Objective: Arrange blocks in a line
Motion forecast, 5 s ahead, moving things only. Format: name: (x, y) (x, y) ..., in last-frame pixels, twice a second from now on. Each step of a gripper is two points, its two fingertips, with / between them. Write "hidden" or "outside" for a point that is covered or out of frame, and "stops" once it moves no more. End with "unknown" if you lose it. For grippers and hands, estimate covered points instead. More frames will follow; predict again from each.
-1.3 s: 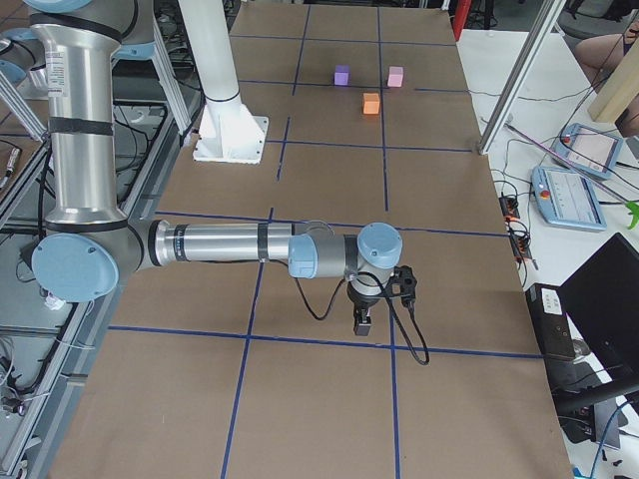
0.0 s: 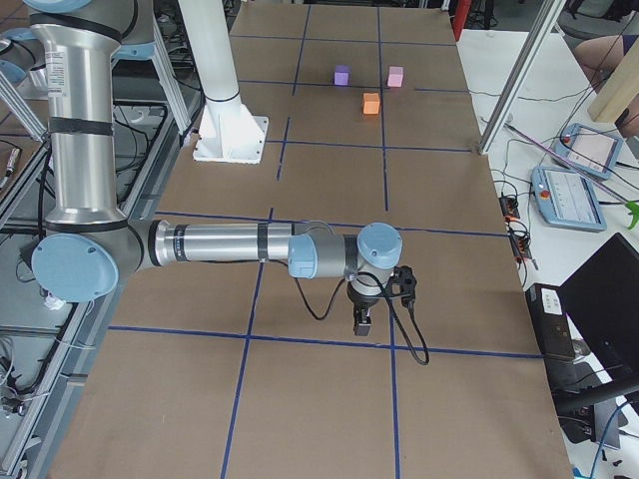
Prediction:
orange block: (371, 104) (371, 104) (371, 104) (371, 104) (371, 104) (371, 104) (371, 104) (371, 104) (371, 104) (372, 98) (374, 82)
right gripper: outside outside outside (373, 87)/(373, 79) (370, 95)/(370, 87) (370, 98)/(370, 90) (371, 101)/(371, 93) (372, 105)/(372, 97) (372, 106)/(372, 99) (372, 101)/(372, 95) (374, 85)/(374, 79)

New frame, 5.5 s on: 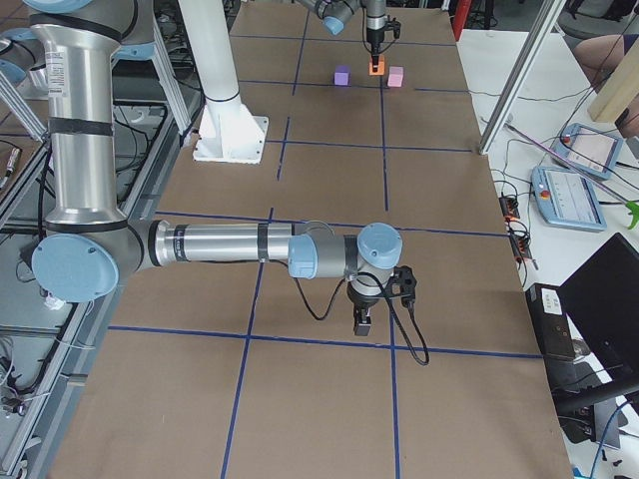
orange block: (376, 65) (375, 67) (373, 70) (371, 72) stops
right gripper: (375, 69)/(375, 63) (374, 71)/(374, 65) (372, 73)/(372, 67) (370, 75)/(370, 69) (368, 77)/(368, 71) (367, 79)/(367, 73) (367, 79)/(367, 73) (367, 80)/(367, 73) (369, 76)/(369, 68) (373, 65)/(373, 57) (377, 53)/(377, 46)

